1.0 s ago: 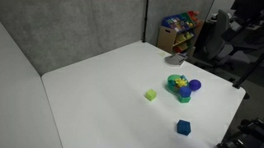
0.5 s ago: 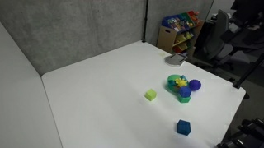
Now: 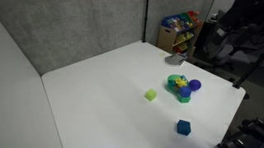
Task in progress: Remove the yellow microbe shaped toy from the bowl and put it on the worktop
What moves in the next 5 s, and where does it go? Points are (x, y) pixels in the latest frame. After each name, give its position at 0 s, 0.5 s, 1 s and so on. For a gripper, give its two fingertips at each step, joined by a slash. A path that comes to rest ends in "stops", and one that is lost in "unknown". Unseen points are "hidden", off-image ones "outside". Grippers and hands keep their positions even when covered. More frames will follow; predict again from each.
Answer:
yellow microbe shaped toy: (181, 83) (181, 83) (181, 83) (181, 83) (181, 83) (181, 83) (181, 83) (181, 83) (182, 83) (180, 81) (173, 78)
gripper: (235, 44)/(214, 44) (227, 43)/(207, 43) (216, 57)/(199, 59) (206, 69)/(191, 71) (202, 72)/(189, 74) (199, 73)/(185, 74) (194, 76)/(181, 77) (191, 80)/(178, 82) (187, 81)/(181, 82) (183, 78)/(181, 78) (178, 72)/(176, 72)

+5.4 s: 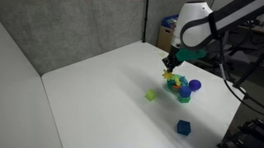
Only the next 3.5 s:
yellow microbe shaped toy: (168, 75) (162, 89) (161, 100) (175, 108) (181, 111) stops
gripper: (170, 71)/(169, 71) (162, 84)/(160, 84) (163, 96)/(161, 97) (167, 93)/(159, 96) (178, 76)/(165, 80) (194, 62)/(180, 66) (214, 42)/(199, 46) (240, 25)/(225, 26)

